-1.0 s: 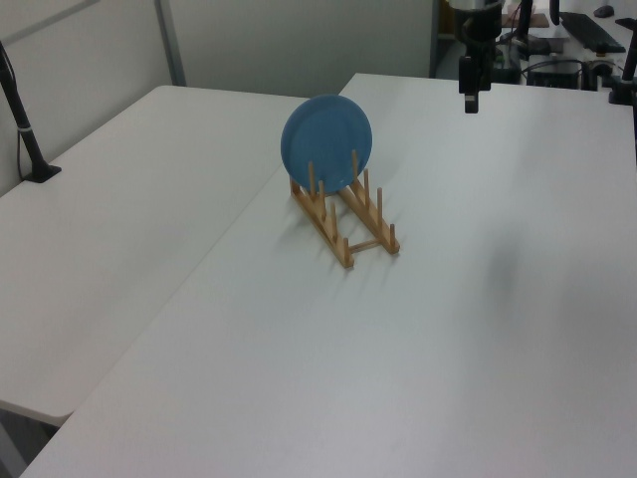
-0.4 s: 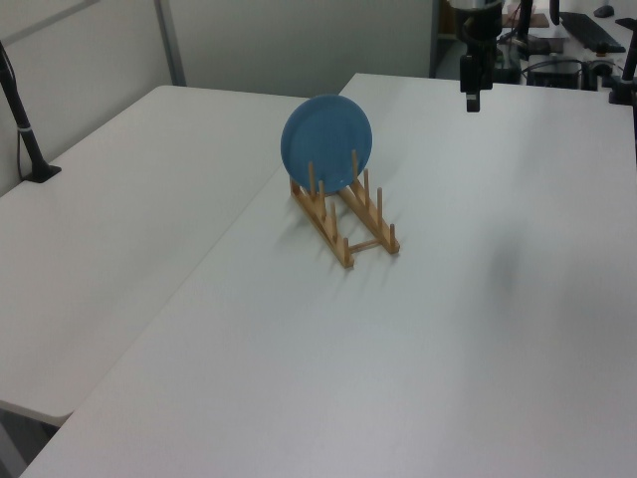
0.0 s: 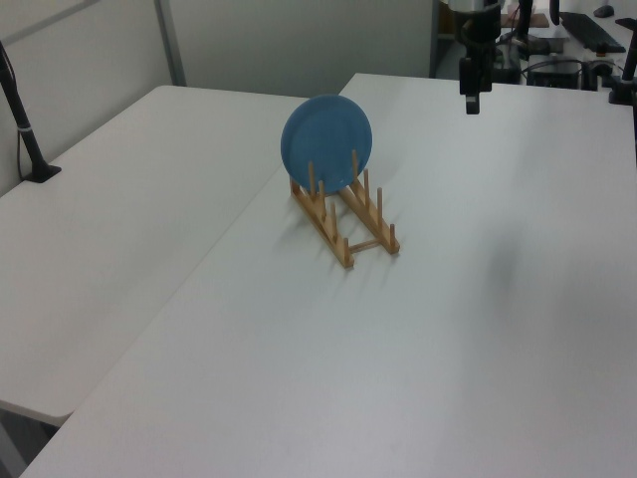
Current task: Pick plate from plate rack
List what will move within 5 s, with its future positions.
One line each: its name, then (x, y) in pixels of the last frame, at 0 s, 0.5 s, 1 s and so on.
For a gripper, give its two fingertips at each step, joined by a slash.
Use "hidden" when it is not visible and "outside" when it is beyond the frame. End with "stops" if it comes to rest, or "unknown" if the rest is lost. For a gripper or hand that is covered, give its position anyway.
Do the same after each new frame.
gripper: (485, 92)/(473, 113) (484, 90)/(472, 111) (484, 88)/(471, 109) (483, 87)/(471, 107) (461, 80)/(447, 99) (423, 83)/(401, 100) (394, 62)/(375, 80) (369, 67)/(358, 90) (353, 84)/(348, 100) (352, 92)/(348, 108) (346, 99)/(345, 105)

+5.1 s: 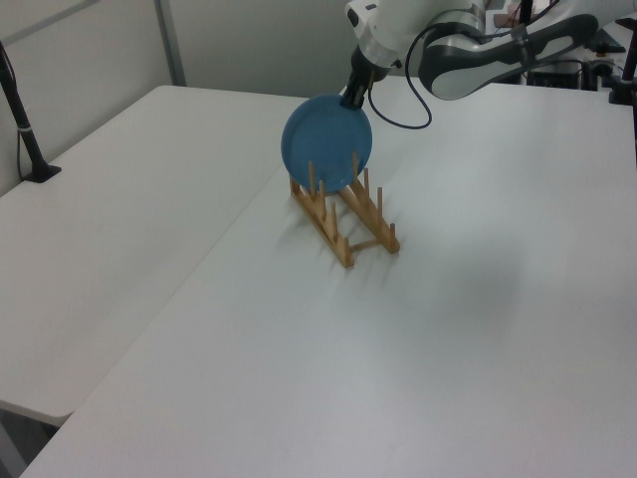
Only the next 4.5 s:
blue plate: (326, 144) (322, 134) (309, 88) (321, 73) (405, 123) (463, 172) (474, 197) (475, 203) stops
gripper: (346, 100)/(345, 106) (344, 95)/(343, 98) (341, 55)/(340, 57) (360, 57)/(358, 58) (433, 96)/(431, 96) (482, 146)/(481, 147) (481, 173)/(480, 174) (482, 172)/(482, 182) (474, 116)/(468, 136) (475, 101)/(463, 123)

